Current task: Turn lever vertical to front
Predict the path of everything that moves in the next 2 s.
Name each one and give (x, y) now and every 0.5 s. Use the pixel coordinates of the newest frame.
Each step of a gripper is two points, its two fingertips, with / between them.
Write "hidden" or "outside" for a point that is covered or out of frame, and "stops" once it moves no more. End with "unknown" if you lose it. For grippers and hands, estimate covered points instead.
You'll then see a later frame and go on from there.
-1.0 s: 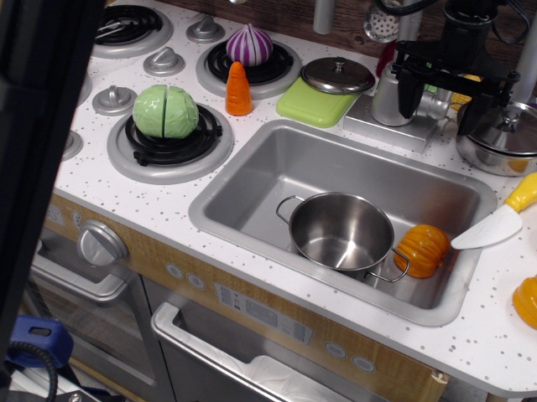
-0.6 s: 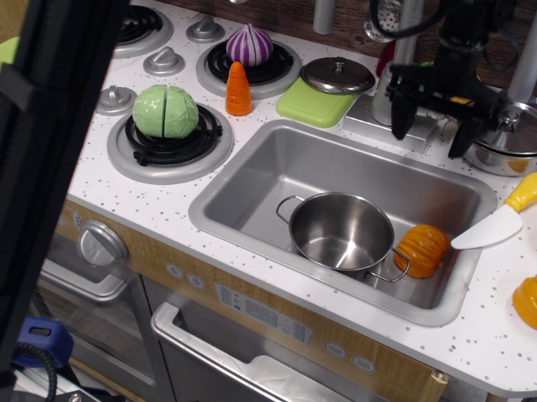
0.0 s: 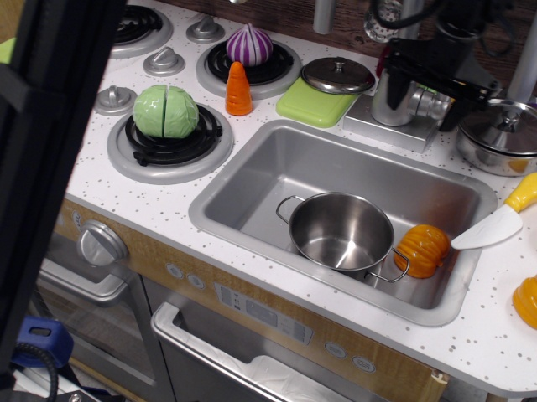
black robot gripper: (393, 109)/(444, 131) (420, 86)/(469, 116) (423, 75)/(476, 101) (427, 71)/(473, 92) (432, 72)/(464, 87)

